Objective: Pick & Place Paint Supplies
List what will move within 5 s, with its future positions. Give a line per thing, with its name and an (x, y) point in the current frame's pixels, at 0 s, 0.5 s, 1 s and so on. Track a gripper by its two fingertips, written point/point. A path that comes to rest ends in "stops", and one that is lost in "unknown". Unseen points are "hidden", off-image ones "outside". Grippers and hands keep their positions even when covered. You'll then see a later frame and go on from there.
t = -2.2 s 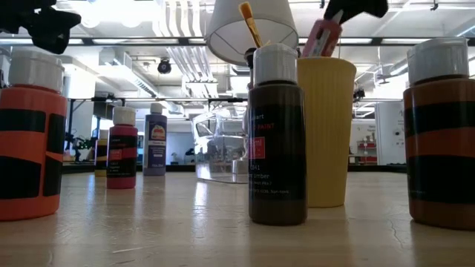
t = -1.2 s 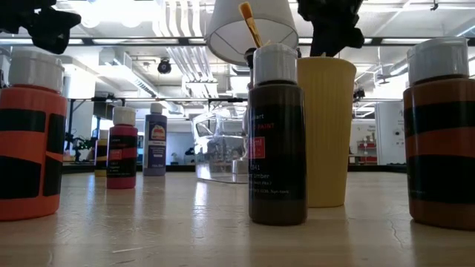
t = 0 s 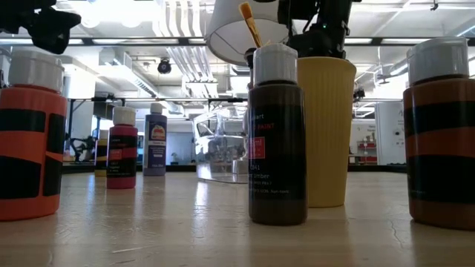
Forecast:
robot's right gripper: (312, 103)/(318, 105) (311, 102)/(320, 105) (311, 92)/(321, 96) (320, 67)/(330, 73) (357, 53)/(362, 56) (403, 51)/(406, 52) (454, 77)/(468, 77) outside outside (467, 152)/outside (455, 155)/outside

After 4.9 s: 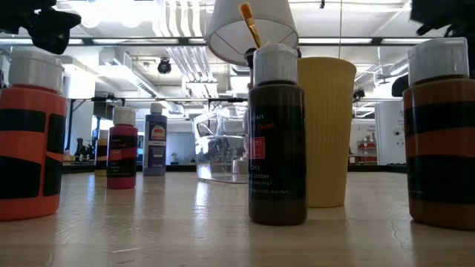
black-handled paintbrush: hidden hidden hidden hidden hidden hidden hidden hidden (425, 96) (400, 57) (376, 19)
robot's right gripper: (463, 155)/outside outside outside outside outside outside outside (448, 159)/(449, 159) (383, 80)/(383, 80) outside outside

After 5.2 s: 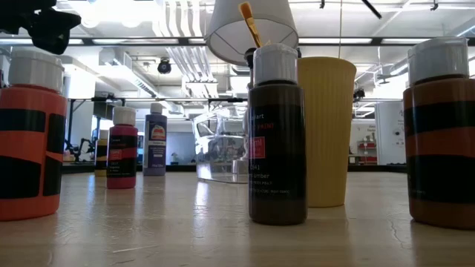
black-handled paintbrush: (367, 3) hidden hidden hidden hidden hidden (313, 2) (298, 6) (289, 13) (287, 37) (291, 63)
robot's right gripper: outside outside outside outside outside outside outside outside outside outside (258, 18)/(258, 18)

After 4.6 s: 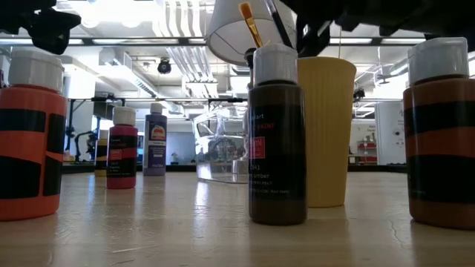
black-handled paintbrush: (287, 43) (292, 68) (298, 88) hidden hidden hidden hidden hidden hidden (280, 113) (273, 115)
yellow ribbed cup: (312, 131) (312, 131) (317, 131) (317, 131) (317, 131) (317, 131) (317, 131) (312, 131) (306, 131) (298, 131) (285, 131)
robot's right gripper: outside (259, 20)/(259, 21) (267, 37)/(266, 40) (268, 14)/(263, 37) outside (332, 18)/(326, 40) (373, 96)/(364, 108) (369, 125)/(356, 136) (357, 127)/(345, 137) (334, 116)/(325, 128) (316, 105)/(310, 118)

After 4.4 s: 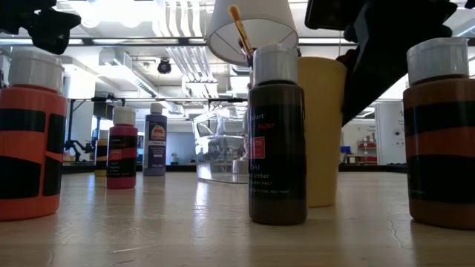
black-handled paintbrush: (282, 113) (274, 115) (266, 117) (260, 119) stops
yellow ribbed cup: (301, 131) (288, 131) (275, 132) (265, 132) stops
robot's right gripper: (340, 117)/(330, 130) (317, 105)/(311, 117) (306, 112)/(303, 121) (316, 114)/(310, 126) (346, 98)/(342, 109) outside outside outside outside/(313, 15) outside/(297, 26) (256, 23)/(295, 47)

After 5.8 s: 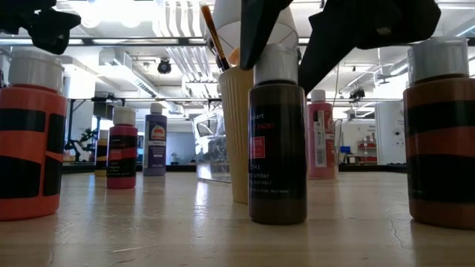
dark umber paint bottle: (277, 137) (273, 137) (260, 110) (244, 71) hidden hidden (245, 30) (258, 53) (261, 72) hidden hidden
robot's right gripper: (246, 73)/(293, 98) (255, 75)/(285, 91) (258, 60)/(287, 77) outside outside outside (247, 12)/(254, 18) (253, 23)/(260, 27) (264, 57)/(270, 58) (259, 73)/(265, 75) (262, 98)/(268, 100)

